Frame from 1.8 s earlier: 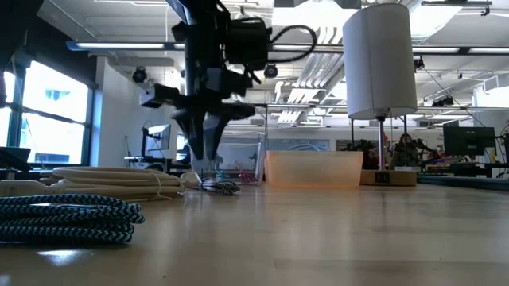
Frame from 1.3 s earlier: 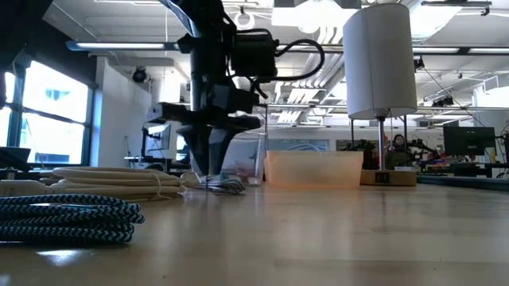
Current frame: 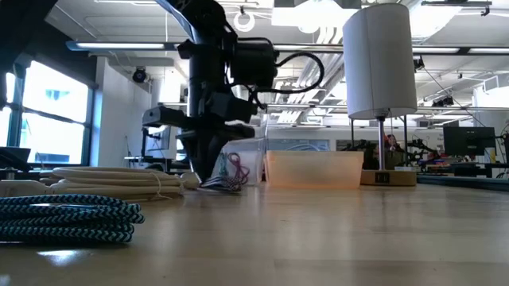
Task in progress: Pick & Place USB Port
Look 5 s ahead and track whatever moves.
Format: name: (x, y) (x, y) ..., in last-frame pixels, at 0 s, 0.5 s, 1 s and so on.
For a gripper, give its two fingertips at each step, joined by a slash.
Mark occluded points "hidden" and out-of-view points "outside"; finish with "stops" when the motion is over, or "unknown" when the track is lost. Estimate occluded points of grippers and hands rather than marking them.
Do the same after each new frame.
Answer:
black and white braided cable: (217, 184) (213, 160) (228, 80) (231, 61) (228, 73) (218, 82) (227, 105) (228, 163) (228, 174) stops
robot's left gripper: (203, 181)/(203, 181) (210, 153)/(210, 153) (223, 80)/(223, 80) (227, 61)/(227, 61) (228, 69)/(228, 69) (216, 84)/(216, 84) (228, 93)/(224, 93) (213, 69)/(205, 68) outside outside outside

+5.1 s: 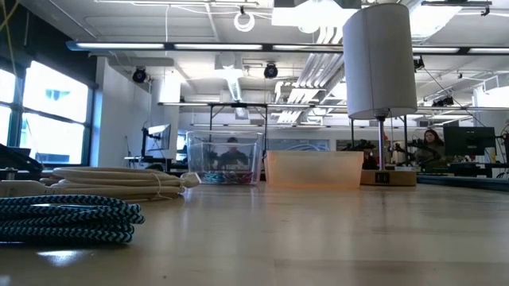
blue and black braided cable: (64, 219) (64, 219) (64, 219) (58, 223) (129, 119) hidden hidden hidden (221, 118) (224, 158) (224, 158)
robot's left gripper: outside outside outside outside (70, 156)/(67, 156) outside (216, 26)/(215, 26) (209, 65)/(208, 65) (222, 106)/(219, 107) (228, 99)/(216, 100) (195, 17)/(188, 16)

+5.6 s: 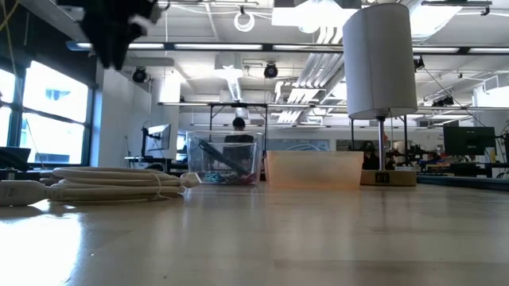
coiled white cable: (91, 181) (91, 181) (91, 181) (88, 180) (84, 178) (81, 177) hidden hidden hidden hidden hidden
robot's left gripper: (123, 68)/(112, 66) (73, 121)/(58, 118) (95, 128)/(82, 126) (81, 152)/(67, 150) (69, 181)/(56, 185) (90, 164)/(89, 164) outside outside outside outside outside

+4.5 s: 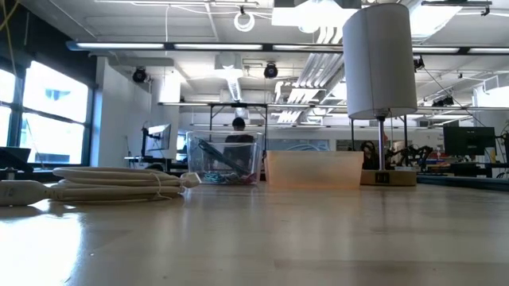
coiled white cable: hidden hidden hidden (311, 79) (311, 116) (310, 152) (310, 167) stops
coiled white cable: (107, 185) (107, 185) (107, 185) (107, 185) (107, 185) (107, 185) (107, 185) (107, 185) (106, 159) (105, 115) (141, 41)
robot's left gripper: outside outside outside outside outside outside (85, 57)/(70, 42) (110, 121)/(106, 114) (91, 180)/(88, 183) (83, 183)/(83, 183) (189, 22)/(189, 21)
robot's right gripper: outside outside (298, 31)/(298, 30) (312, 64)/(313, 63) (308, 95)/(309, 87) (306, 85)/(305, 70) (286, 41)/(286, 33) outside outside outside outside

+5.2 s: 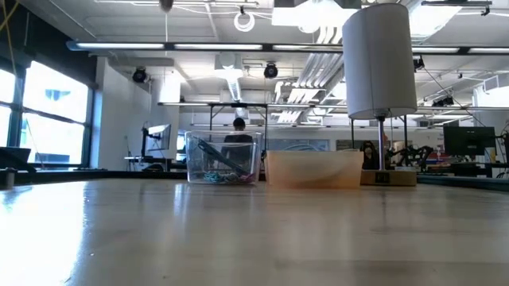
coiled white cable: (165, 2) hidden hidden hidden hidden hidden hidden (265, 15) (283, 47) (287, 84) (285, 93)
robot's left gripper: outside outside outside outside outside outside outside outside outside (167, 10)/(163, 9) (166, 11)/(162, 9)
robot's right gripper: outside outside outside outside outside outside outside outside (280, 47)/(280, 47) (289, 80)/(289, 79) (290, 93)/(290, 92)

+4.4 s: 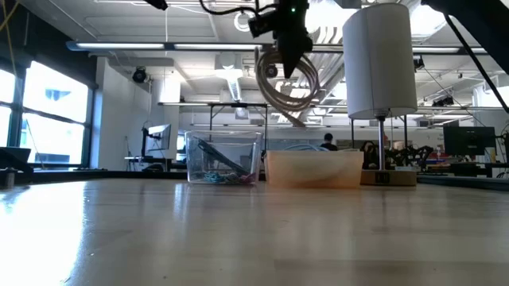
coiled white cable: (287, 82) (285, 91) (283, 101) (287, 108) (295, 143) (299, 162) stops
robot's left gripper: (168, 9)/(163, 8) (166, 11)/(162, 10) (165, 10)/(161, 8) (164, 9)/(159, 7) (162, 10)/(155, 6) (163, 10)/(158, 8) outside outside outside (103, 4)/(103, 4) (105, 28)/(105, 28)
robot's right gripper: (289, 79)/(289, 78) (289, 92)/(289, 91) (292, 98)/(292, 98) (291, 100)/(292, 99) (290, 102)/(292, 101) (287, 86)/(288, 83) outside outside outside outside (415, 14)/(415, 14)

